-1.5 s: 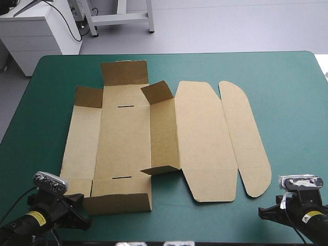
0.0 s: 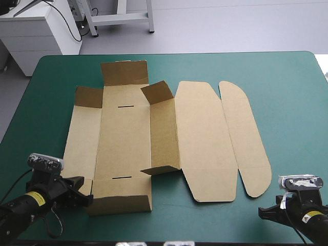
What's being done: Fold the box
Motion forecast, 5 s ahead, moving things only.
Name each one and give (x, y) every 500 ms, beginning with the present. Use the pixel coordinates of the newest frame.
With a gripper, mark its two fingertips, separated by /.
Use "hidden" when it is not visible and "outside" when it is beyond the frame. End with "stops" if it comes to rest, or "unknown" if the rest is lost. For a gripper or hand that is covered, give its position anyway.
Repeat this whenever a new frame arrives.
left gripper: (81, 189)/(84, 195) (70, 173)/(71, 178) (60, 156)/(59, 160) (53, 145)/(50, 149) (57, 149)/(51, 154) (58, 151)/(50, 158) (62, 148)/(50, 158) (71, 152)/(62, 162) (84, 152)/(73, 161) (91, 148)/(81, 157) (89, 150)/(83, 154)

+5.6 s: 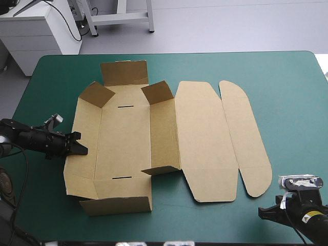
brown cardboard box: (165, 139) (163, 135) (173, 139) (186, 149) (199, 158) (202, 157) stops
left gripper: (88, 151)/(85, 153) (84, 138)/(82, 140) (96, 118)/(93, 119) (132, 119)/(130, 118) (166, 120)/(165, 116) (170, 116)/(170, 112) (174, 116)/(174, 112) stops
right gripper: (280, 211)/(283, 211) (280, 211)/(283, 211) (280, 211)/(283, 211) (280, 211)/(283, 211) (280, 211)/(283, 211) (280, 211)/(283, 211) (282, 201)/(285, 201) (279, 146)/(282, 146) (270, 93)/(273, 93) (262, 72)/(265, 72) (258, 74)/(261, 74)

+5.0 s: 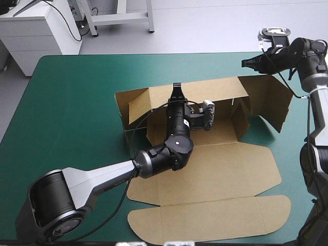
brown cardboard box: (203, 156) (201, 156) (200, 157) (200, 158) (199, 158) (199, 158) (200, 158) (201, 155) (200, 150) (199, 150) (203, 152)
right gripper: (258, 74)/(261, 74) (255, 84)/(258, 84) (253, 89)/(256, 88) (252, 113)/(255, 113) (250, 125)/(253, 124) (248, 130)/(251, 129) (242, 131)/(245, 130) (234, 126)/(238, 126) (224, 112)/(231, 119) (224, 102)/(232, 113) (229, 103)/(235, 111)

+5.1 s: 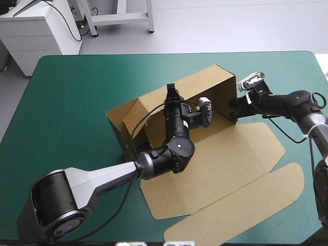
brown cardboard box: (203, 153) (207, 155) (206, 155) (203, 155) (200, 158) (198, 161) (198, 164) (201, 166) (202, 165) (202, 163) (202, 161)
left gripper: (173, 116)/(171, 112) (174, 116)/(172, 112) (183, 118)/(177, 108) (193, 115)/(183, 100) (151, 102)/(143, 89) (82, 85)/(79, 78) (50, 88)/(50, 85) (61, 114)/(61, 112) (63, 119)/(63, 117) (63, 121)/(63, 119) (63, 122)/(63, 120)
right gripper: (229, 103)/(235, 111) (234, 104)/(237, 107) (234, 103)/(237, 106) (235, 104)/(238, 106) (239, 110)/(242, 111) (243, 117)/(246, 118) (244, 121)/(248, 121) (243, 121)/(246, 121) (247, 110)/(253, 110) (252, 97)/(261, 98) (252, 92)/(264, 94)

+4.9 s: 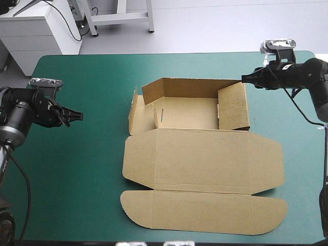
brown cardboard box: (202, 161) (202, 161) (202, 161) (203, 159) (204, 155) (201, 150) (197, 142) (190, 143) stops
left gripper: (63, 122)/(63, 120) (64, 122)/(64, 119) (68, 122)/(68, 119) (79, 118)/(79, 115) (97, 111)/(96, 108) (123, 103)/(122, 101) (129, 99)/(128, 97) (130, 95)/(129, 93) (130, 97)/(130, 94) (131, 99)/(130, 96) (133, 102)/(132, 98)
right gripper: (256, 87)/(268, 89) (239, 105)/(253, 107) (233, 110)/(245, 112) (237, 110)/(243, 111) (239, 105)/(243, 106) (238, 99)/(242, 100) (235, 92)/(239, 92) (222, 91)/(226, 91) (220, 90)/(224, 90) (217, 89)/(221, 89) (216, 90)/(220, 90)

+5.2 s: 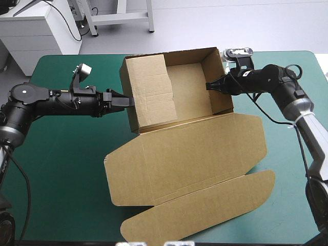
brown cardboard box: (189, 144) (187, 145) (181, 148) (177, 151) (177, 156) (178, 162) (175, 174) (174, 178) (173, 178) (173, 178) (175, 176)
left gripper: (134, 104)/(133, 100) (134, 103)/(133, 100) (135, 111)/(127, 112) (130, 112)/(124, 112) (129, 112)/(124, 112) (130, 112)/(125, 112) (134, 127)/(130, 126) (135, 130)/(130, 130) (137, 134)/(128, 132) (140, 133)/(127, 131) (142, 114)/(129, 112)
right gripper: (216, 91)/(220, 91) (215, 92)/(219, 92) (207, 96)/(211, 96) (207, 99)/(211, 99) (212, 104)/(216, 103) (218, 109)/(222, 109) (217, 128)/(221, 128) (215, 132)/(220, 132) (213, 135)/(222, 135) (211, 134)/(225, 134) (215, 122)/(228, 122)

